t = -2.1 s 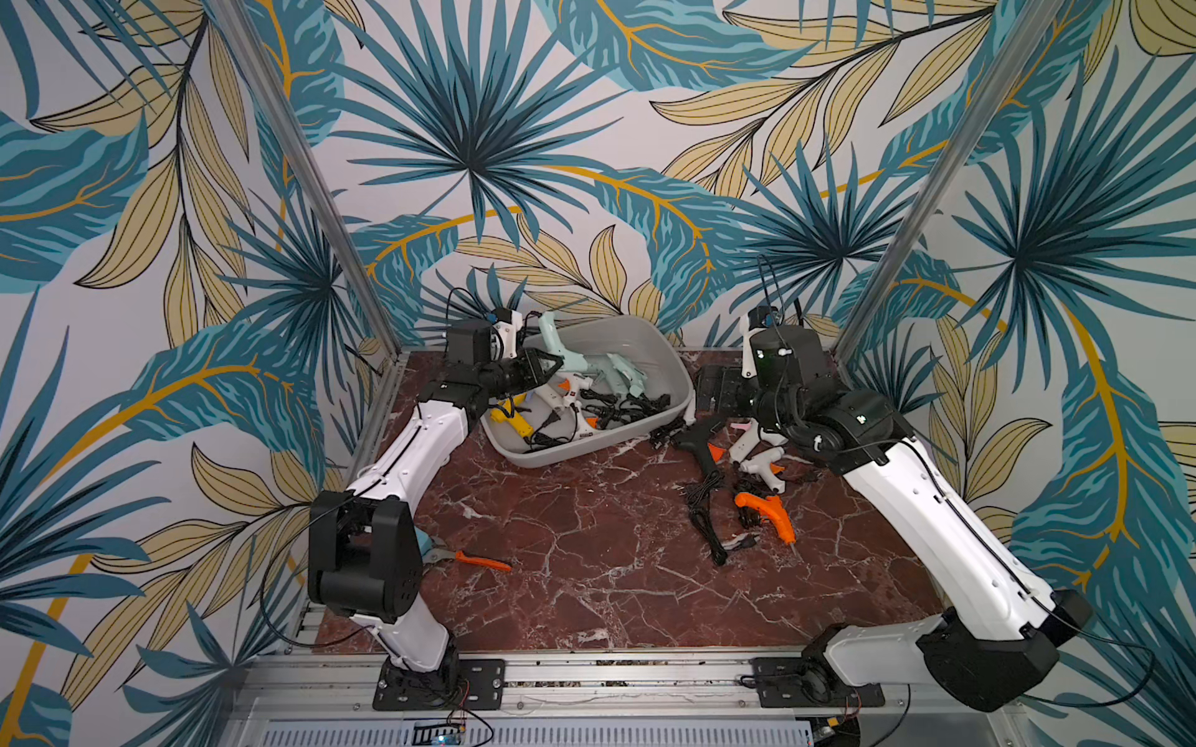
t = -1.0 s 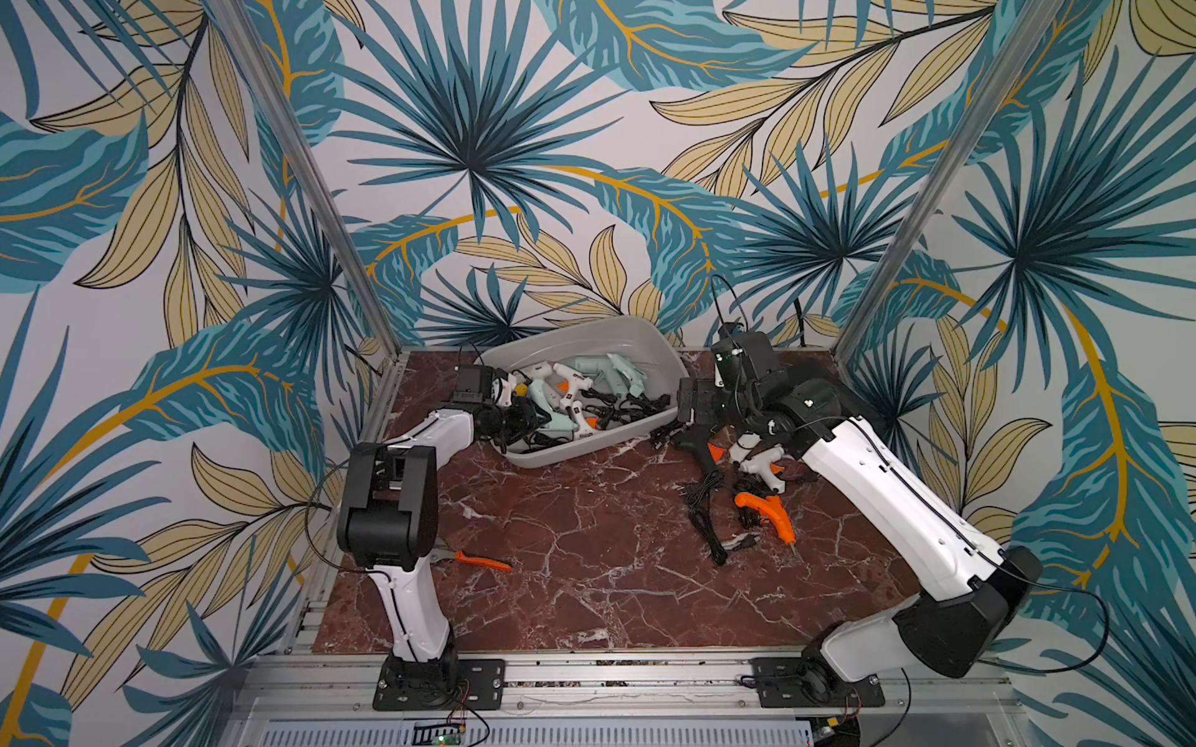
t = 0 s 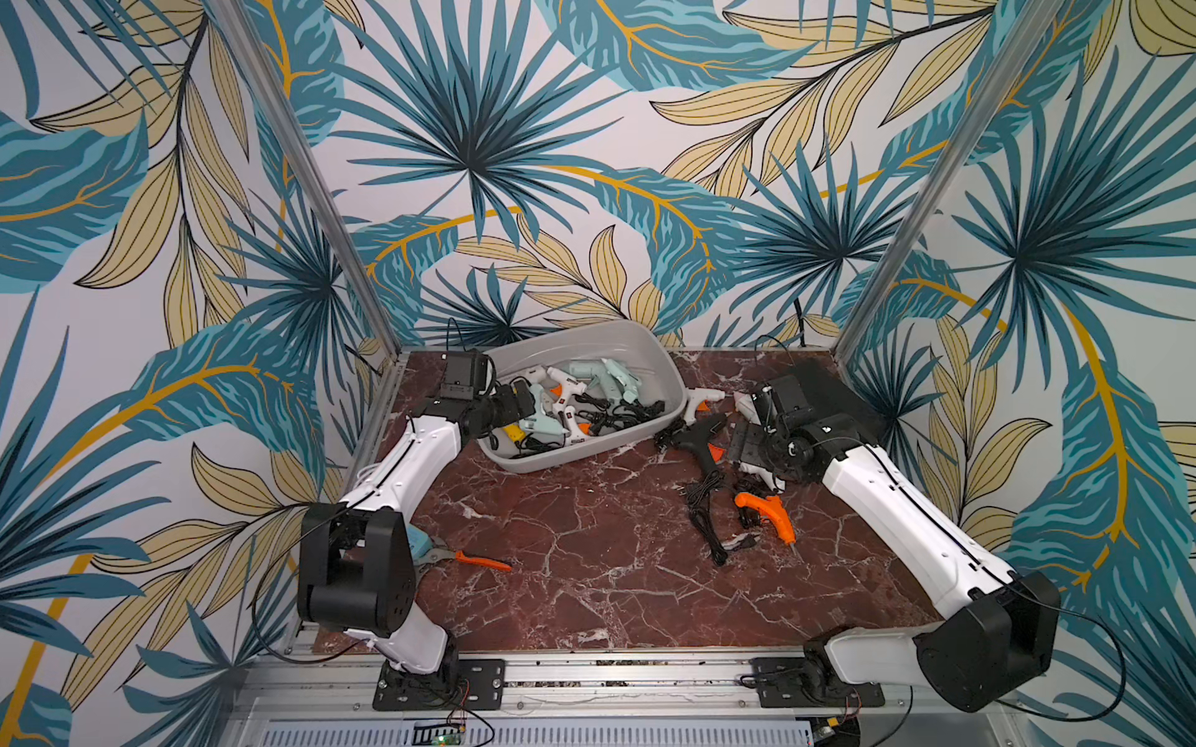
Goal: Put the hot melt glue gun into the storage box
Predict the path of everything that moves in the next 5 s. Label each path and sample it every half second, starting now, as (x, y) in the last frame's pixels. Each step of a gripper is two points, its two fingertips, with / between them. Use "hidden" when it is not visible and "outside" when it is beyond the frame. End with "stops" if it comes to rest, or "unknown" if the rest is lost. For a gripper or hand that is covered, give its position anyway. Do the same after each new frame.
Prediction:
small white glue gun: (762, 465) (762, 465) (762, 464) (765, 457) (769, 451) (770, 454) (780, 422) (746, 393) (700, 377) (662, 374) (648, 383)
robot's left gripper: (495, 416)/(535, 399) (559, 419)/(602, 422) (573, 415)/(615, 422) (566, 413)/(609, 419) (565, 413)/(608, 418) (562, 411)/(606, 416) (564, 406)/(608, 407) (592, 383)/(633, 387) (636, 390)/(666, 397) (646, 399)/(672, 404) (647, 390)/(658, 390)
robot's right gripper: (737, 445)/(785, 460) (775, 489)/(815, 513) (773, 474)/(793, 494) (758, 468)/(768, 479) (754, 466)/(766, 481) (756, 470)/(765, 480) (772, 440)/(782, 447) (738, 426)/(747, 426) (695, 417)/(703, 413) (662, 420)/(670, 413) (652, 428)/(659, 420)

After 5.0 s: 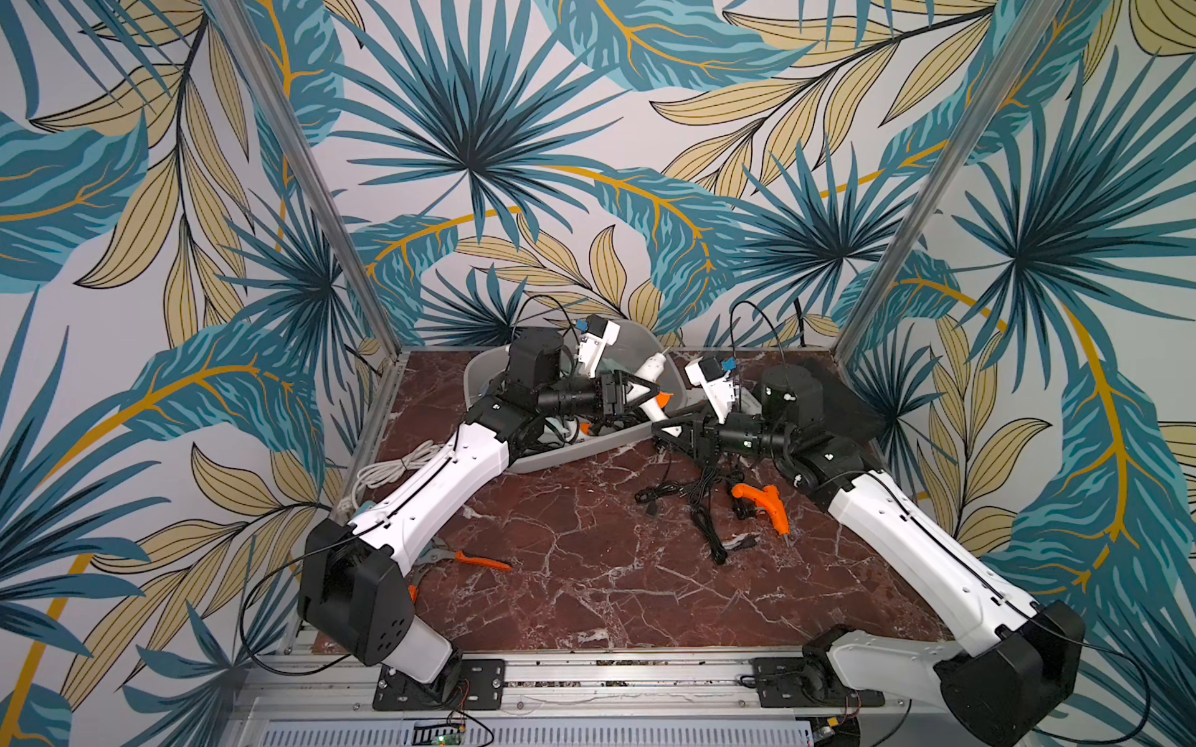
small white glue gun: (648, 383) (643, 383) (574, 321) (506, 260) hidden hidden hidden hidden hidden hidden (607, 392)
robot's left gripper: (646, 390)/(659, 390) (642, 383)/(649, 383) (564, 283)/(572, 282) (502, 265)/(514, 265) (480, 288)/(493, 290) (543, 340)/(554, 344) (582, 370)/(591, 375) (587, 376)/(607, 385) (599, 396)/(622, 403) (589, 392)/(620, 398) (560, 393)/(607, 396)
robot's right gripper: (653, 428)/(660, 420) (650, 427)/(668, 410) (700, 402)/(744, 392) (729, 406)/(782, 413) (737, 406)/(791, 418) (741, 414)/(796, 429) (747, 422)/(802, 440) (748, 433)/(801, 451) (756, 456)/(804, 476) (769, 489)/(810, 508) (777, 521)/(807, 539)

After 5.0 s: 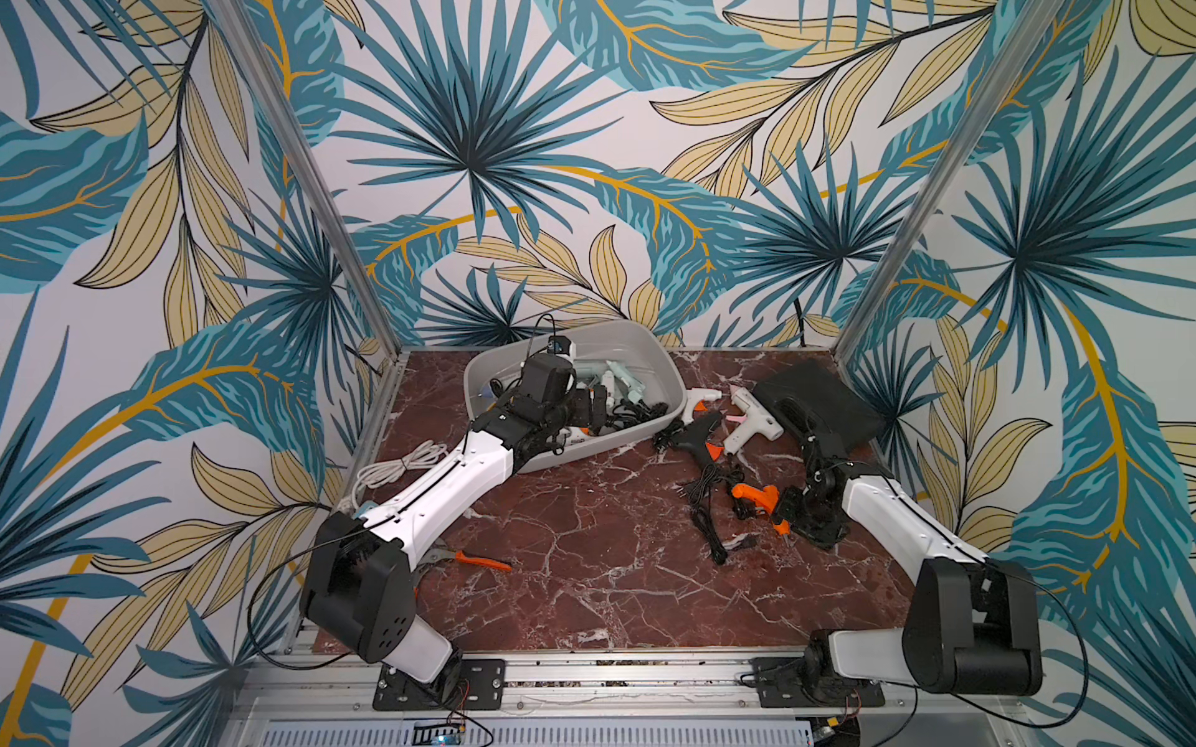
orange glue gun: (764, 504) (762, 499) (754, 486) (749, 480) (745, 478) (739, 471) (737, 464) (734, 460) (731, 456) (716, 404) (652, 344)
robot's left gripper: (559, 392)/(606, 395) (558, 382)/(606, 383) (559, 382)/(606, 384) (582, 388)/(625, 396) (674, 412)/(694, 438) (709, 446)/(724, 472) (706, 456)/(720, 479) (713, 459)/(723, 473) (711, 462)/(717, 471) (702, 401)/(711, 412) (620, 343)/(632, 352)
robot's right gripper: (777, 522)/(806, 540) (768, 519)/(792, 531) (759, 502)/(789, 513) (756, 499)/(785, 504) (750, 495)/(775, 500) (742, 489)/(765, 495) (740, 486)/(762, 492) (736, 486)/(759, 492) (734, 482)/(759, 488) (748, 425)/(784, 436) (752, 411)/(789, 429)

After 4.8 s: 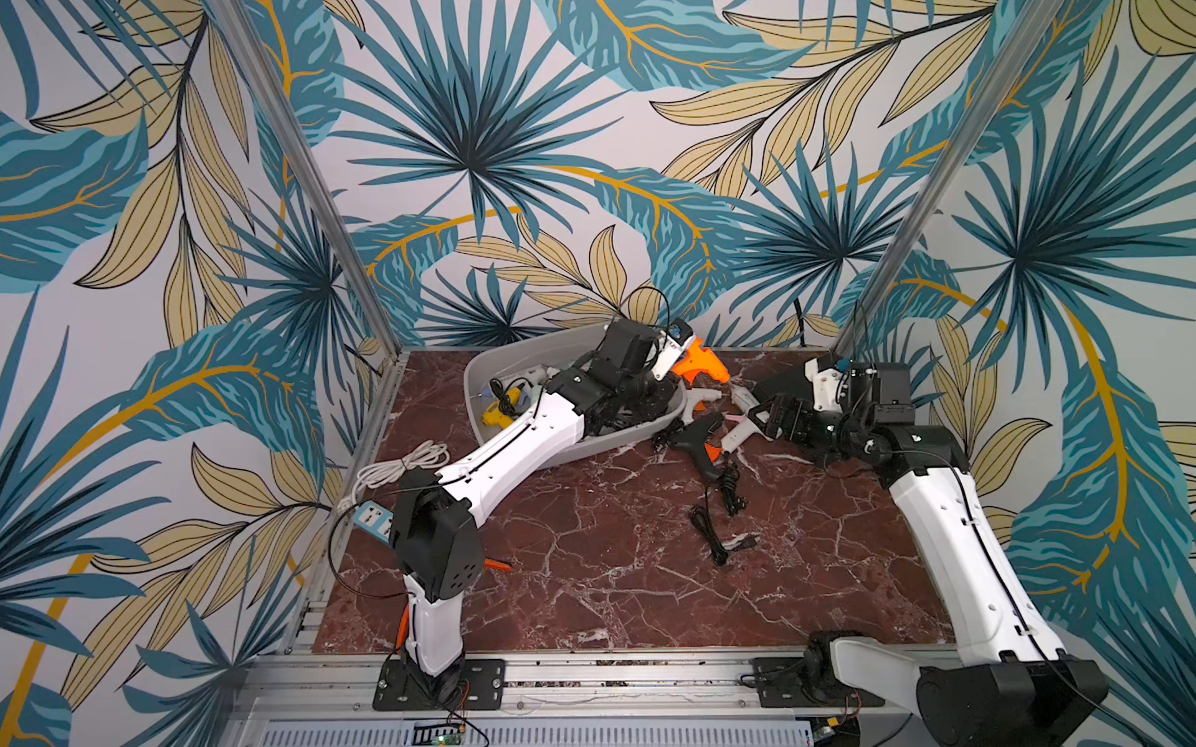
orange glue gun: (699, 362) (581, 317) (546, 338) hidden hidden hidden (592, 385) stops
robot's left gripper: (666, 370)/(677, 379) (550, 326)/(562, 334) (525, 343)/(531, 353) (547, 358)/(550, 368) (574, 372)/(579, 392) (582, 370)/(600, 407) (530, 357)/(578, 378) (491, 398)/(541, 391) (493, 407)/(539, 396) stops
robot's right gripper: (750, 413)/(788, 429) (752, 410)/(788, 430) (751, 412)/(787, 433) (750, 411)/(785, 432) (752, 410)/(787, 430) (760, 410)/(796, 433) (759, 439)/(798, 462) (736, 441)/(770, 458) (735, 424)/(762, 439) (733, 432)/(750, 443) (742, 441)/(757, 450)

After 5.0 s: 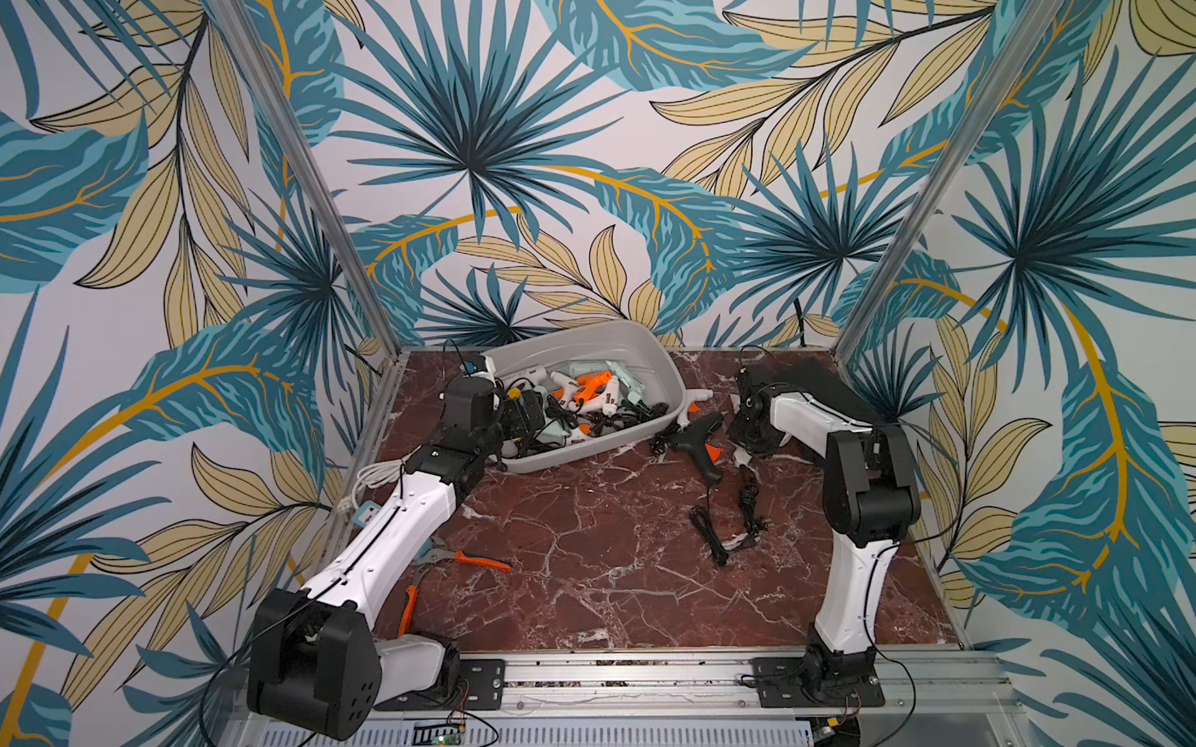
white and pink glue gun: (753, 428) (770, 396) (742, 372) (706, 360) (693, 357) (674, 352) (648, 346) (600, 331) (536, 312) (531, 337) (530, 356)
robot's left gripper: (495, 408)/(539, 396) (514, 403)/(554, 391) (606, 412)/(637, 409) (655, 411)/(683, 414) (656, 416)/(685, 421) (667, 413)/(685, 416) (656, 403)/(665, 403) (586, 371)/(595, 368) (527, 355)/(536, 351) (533, 384)/(541, 379) (543, 389)/(550, 381)
robot's right gripper: (742, 442)/(757, 450) (765, 420)/(781, 431) (726, 398)/(740, 411) (690, 391)/(703, 404) (677, 387)/(689, 399) (667, 389)/(680, 401) (660, 373)/(684, 393) (655, 356)/(690, 378) (663, 366)/(701, 385) (665, 374)/(704, 393) (666, 382)/(706, 400)

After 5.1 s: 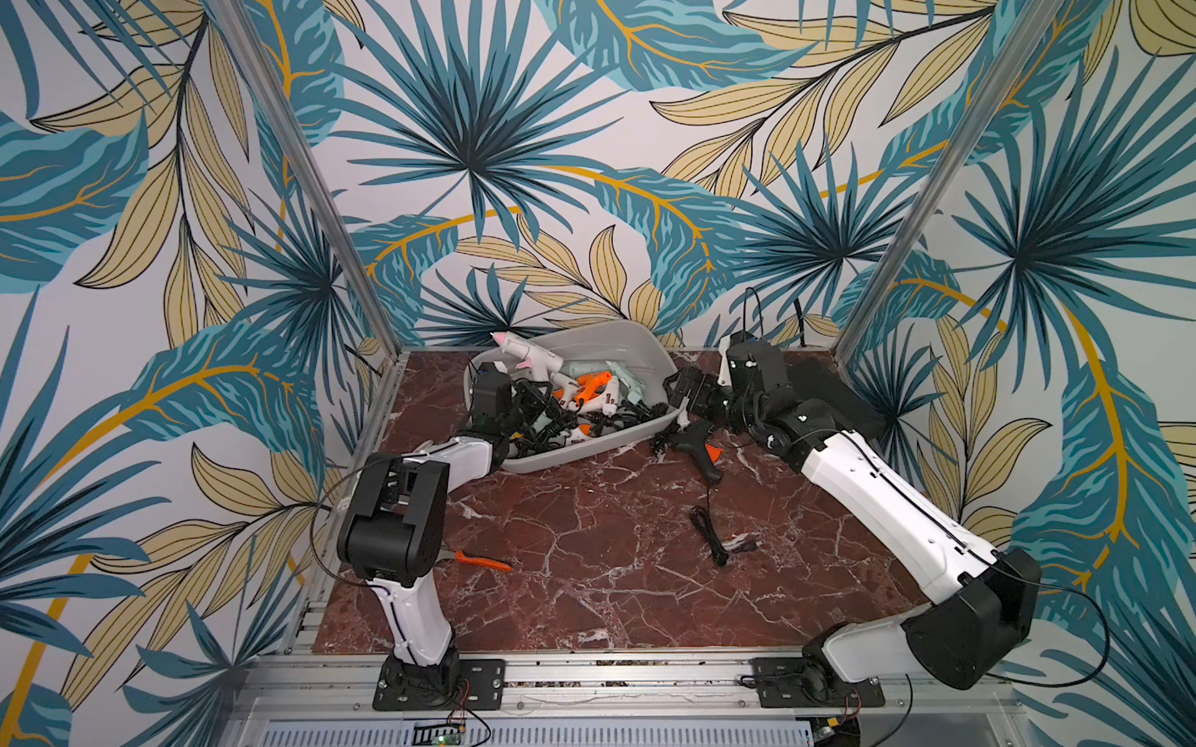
robot's left gripper: (543, 392)/(549, 385) (549, 400)/(556, 391) (534, 411)/(556, 384) (502, 404)/(533, 377) (478, 418)/(515, 394) (475, 418)/(512, 395) (477, 418)/(513, 393) (478, 418)/(514, 394) (478, 418)/(514, 394) (484, 419)/(519, 396) (491, 419)/(526, 396)
robot's right gripper: (666, 382)/(706, 400) (671, 388)/(713, 405) (681, 401)/(721, 415) (697, 434)/(734, 443) (694, 461)/(724, 456) (692, 459)/(714, 455) (695, 466)/(721, 462) (697, 473)/(732, 470) (700, 486)/(733, 484) (691, 483)/(721, 481) (698, 478)/(714, 475)

